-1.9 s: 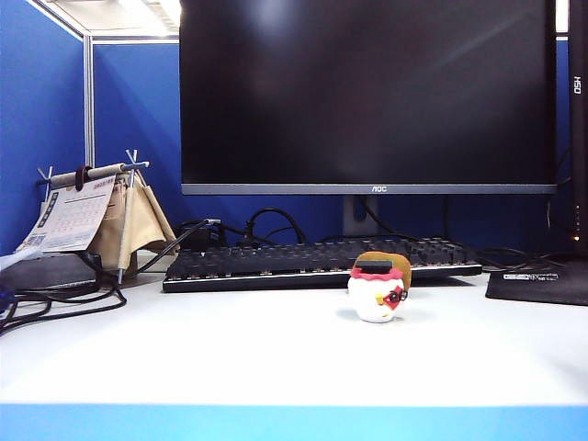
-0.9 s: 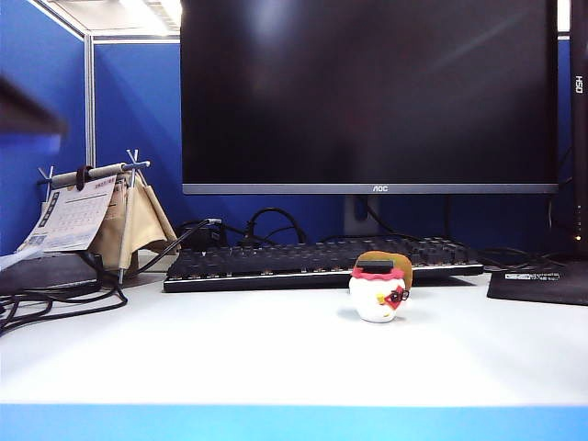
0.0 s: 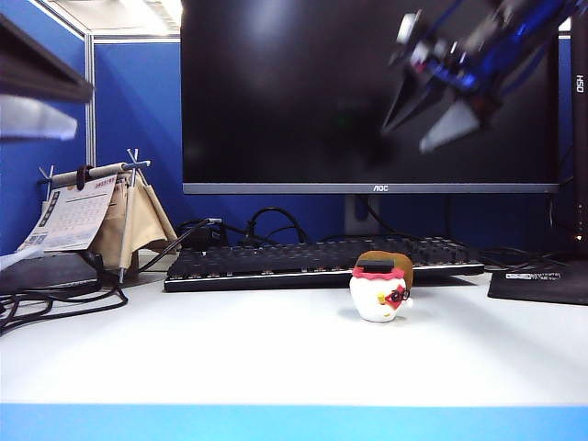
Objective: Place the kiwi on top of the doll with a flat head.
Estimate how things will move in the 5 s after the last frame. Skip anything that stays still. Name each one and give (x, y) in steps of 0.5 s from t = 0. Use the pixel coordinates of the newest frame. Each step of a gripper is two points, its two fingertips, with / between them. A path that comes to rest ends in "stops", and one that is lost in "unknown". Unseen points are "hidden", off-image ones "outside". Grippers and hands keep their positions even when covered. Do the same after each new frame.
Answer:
brown plush kiwi: (382, 273) (382, 273) (382, 273) (379, 263) (365, 218) (352, 174) (351, 201) (369, 218) (378, 229) (378, 236) (385, 233)
robot's left gripper: (77, 127)/(90, 97) (72, 151)/(83, 122) (70, 158)/(80, 129) (70, 158)/(80, 128) (71, 156)/(81, 126) (73, 146)/(85, 117) (72, 146)/(85, 117) (72, 147)/(84, 118) stops
robot's right gripper: (388, 131)/(426, 147) (364, 232)/(401, 241) (367, 277)/(405, 281) (366, 282)/(397, 285) (374, 217)/(398, 220) (359, 167)/(385, 179) (326, 218)/(353, 221) (353, 242)/(381, 244) (350, 241)/(379, 244) (351, 254)/(379, 257) (344, 254)/(382, 258)

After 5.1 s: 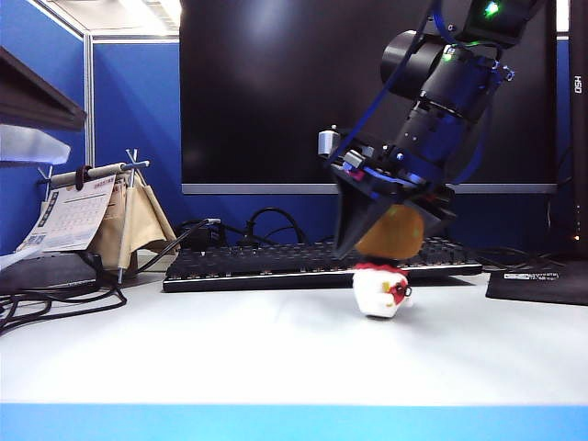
brown plush kiwi: (389, 232) (392, 232) (413, 242) (502, 290) (516, 298) (516, 298) (516, 297) (502, 289) (450, 180) (402, 172) (390, 196)
robot's right gripper: (340, 255)/(386, 259) (339, 252)/(387, 258) (335, 220)/(383, 228) (387, 213)/(440, 219) (451, 225)/(518, 235) (479, 258)/(550, 257) (475, 306)/(546, 304) (486, 299)/(529, 300) (434, 185)/(471, 193) (387, 173)/(423, 182) (374, 202)/(410, 210)

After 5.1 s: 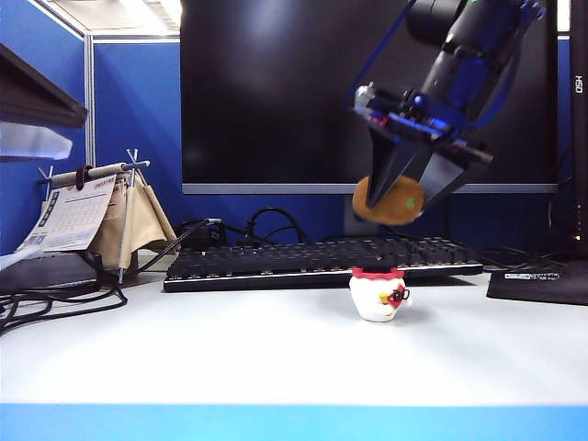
brown plush kiwi: (389, 199) (385, 220) (383, 229) (381, 231) (378, 230) (379, 239) stops
robot's left gripper: (72, 145)/(84, 119) (72, 146)/(84, 119) (72, 146)/(84, 119) (72, 146)/(84, 119) (72, 146)/(84, 119) (72, 146)/(84, 119) (72, 146)/(84, 119) (72, 146)/(84, 119) (71, 145)/(81, 126) (50, 129)/(50, 129) (20, 191)/(20, 191)
robot's right gripper: (374, 205)/(409, 213) (370, 227)/(406, 235) (368, 234)/(404, 243) (367, 235)/(405, 246) (363, 234)/(401, 244) (361, 249)/(403, 258) (354, 248)/(411, 261) (353, 243)/(412, 256) (380, 77)/(399, 84) outside outside

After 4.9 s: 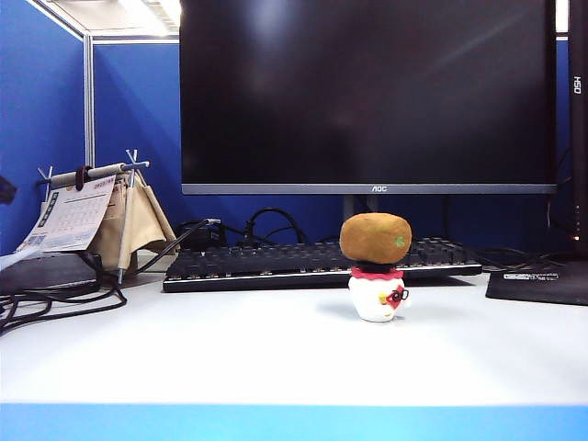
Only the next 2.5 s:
robot's left gripper: (19, 192)/(19, 192) (14, 253)/(15, 253) (9, 293)/(9, 293) stops

